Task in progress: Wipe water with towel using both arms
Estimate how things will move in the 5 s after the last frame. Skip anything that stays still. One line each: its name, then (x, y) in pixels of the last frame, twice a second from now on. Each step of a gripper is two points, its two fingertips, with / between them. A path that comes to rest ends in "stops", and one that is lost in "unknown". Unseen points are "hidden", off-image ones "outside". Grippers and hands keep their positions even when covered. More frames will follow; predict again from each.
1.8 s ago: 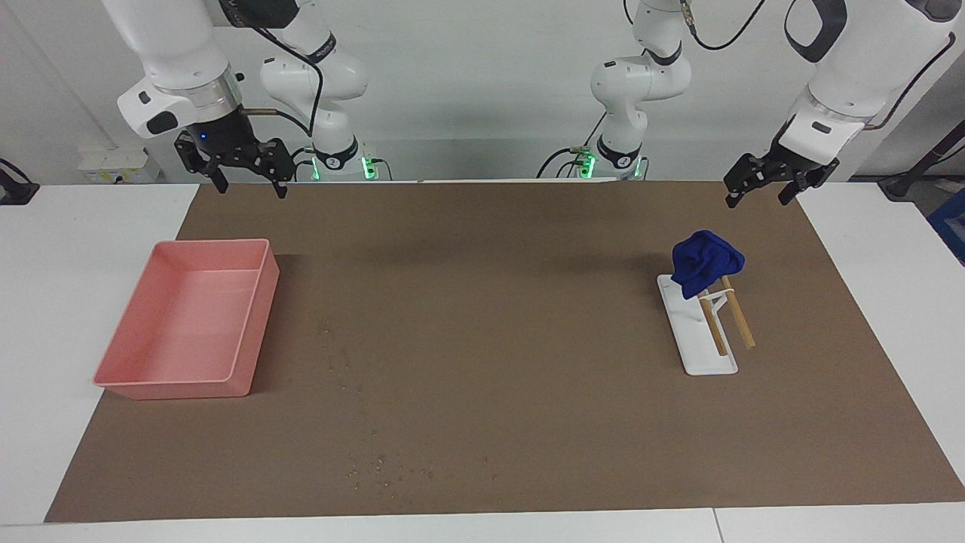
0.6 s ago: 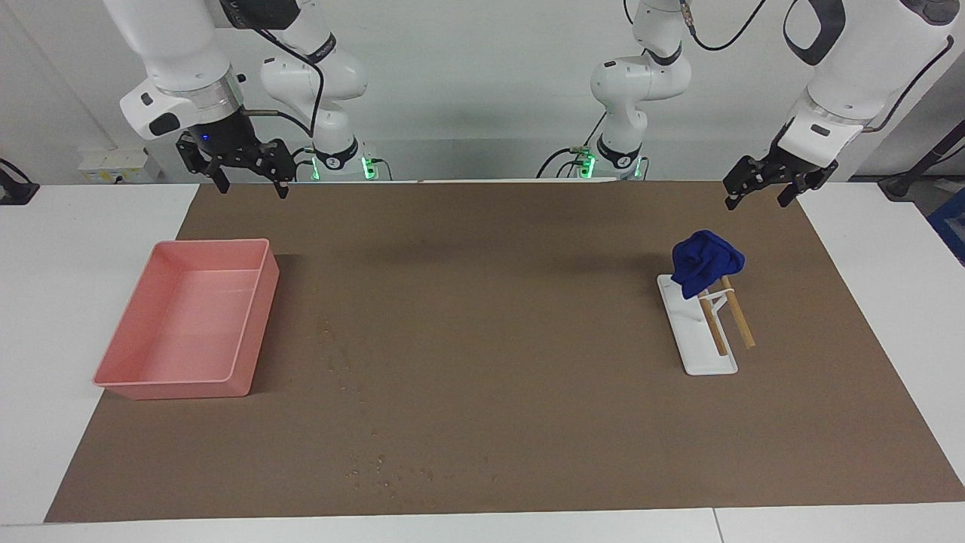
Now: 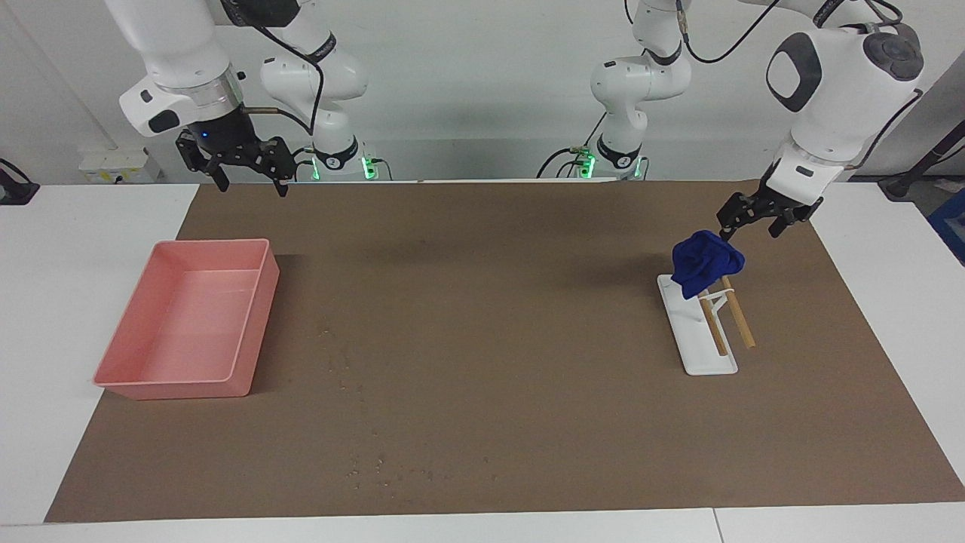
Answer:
blue towel: (706, 261) (706, 261) (704, 262) (700, 261) (703, 257) (676, 259) (617, 261) (564, 251) (524, 239) (495, 231) (492, 231)
robot's left gripper: (727, 238)/(772, 234) (706, 256)/(748, 252) (700, 262)/(738, 258) (714, 261)/(724, 260) (717, 249)/(725, 248) (690, 248)/(697, 244) (631, 249)/(636, 244) (569, 237)/(573, 231) (527, 224)/(529, 217) (504, 213)/(503, 207) (495, 214)/(494, 208)
robot's right gripper: (227, 188)/(281, 192) (227, 188)/(282, 192) (227, 188)/(282, 192) (228, 188)/(282, 192) (228, 187)/(283, 191) (241, 186)/(293, 193) (305, 179)/(340, 198) (374, 191)/(385, 223) (422, 199)/(428, 235) (449, 203)/(453, 242) (476, 209)/(480, 241)

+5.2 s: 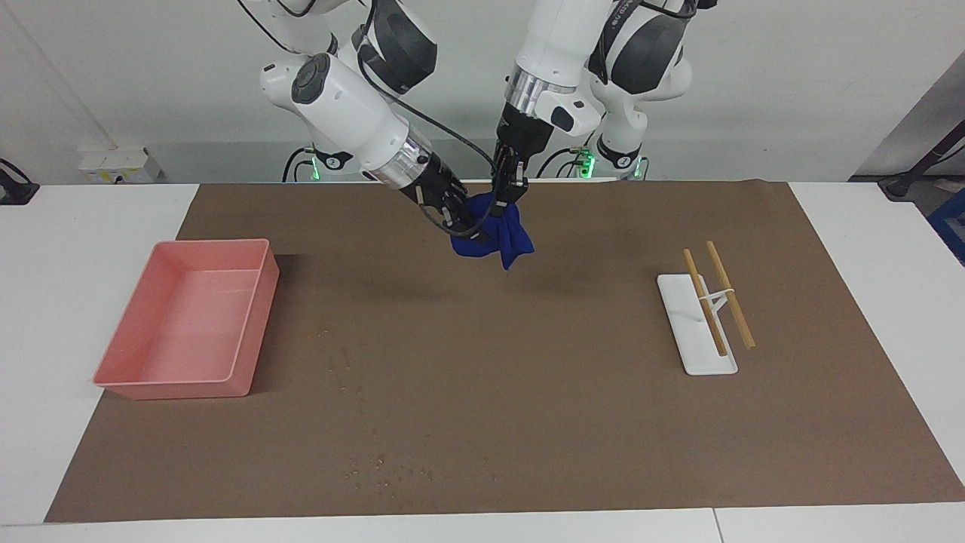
blue towel: (492, 231) (488, 229) (448, 240) (363, 321) (317, 387) (320, 383) (328, 351) (326, 323) (326, 290) (322, 261) (274, 225)
robot's left gripper: (495, 215)/(493, 208) (493, 214)/(492, 207) (511, 224)/(512, 194) (573, 244)/(580, 210) (648, 253)/(664, 219) (714, 234)/(748, 214) (750, 219)/(795, 210) (776, 211)/(823, 209) (763, 213)/(813, 213) (742, 197)/(794, 199) (735, 193)/(787, 193)
robot's right gripper: (476, 218)/(482, 235) (476, 223)/(478, 231) (437, 240)/(438, 247) (348, 327)/(350, 333) (299, 397)/(305, 401) (321, 391)/(328, 396) (328, 356)/(334, 361) (316, 321)/(322, 326) (315, 282)/(321, 287) (311, 258)/(318, 263) (258, 221)/(266, 225)

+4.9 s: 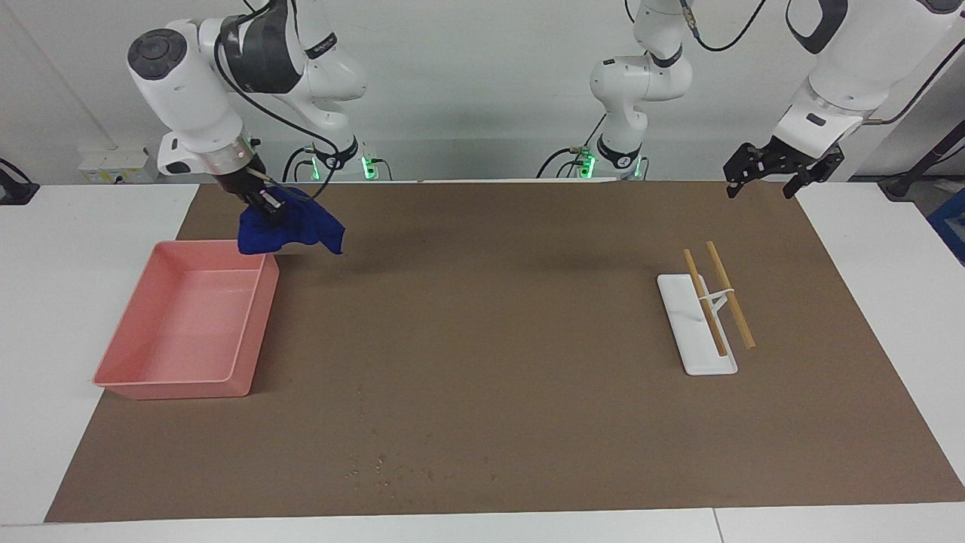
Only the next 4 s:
blue towel: (288, 222) (203, 247) (191, 276) (219, 284) stops
robot's right gripper: (271, 220)/(279, 225) (174, 246)/(184, 249) (171, 278)/(181, 280) (198, 276)/(214, 279) (169, 270)/(211, 277) (192, 242)/(240, 248) (237, 209)/(288, 218) (225, 205)/(278, 214) (227, 198)/(281, 204)

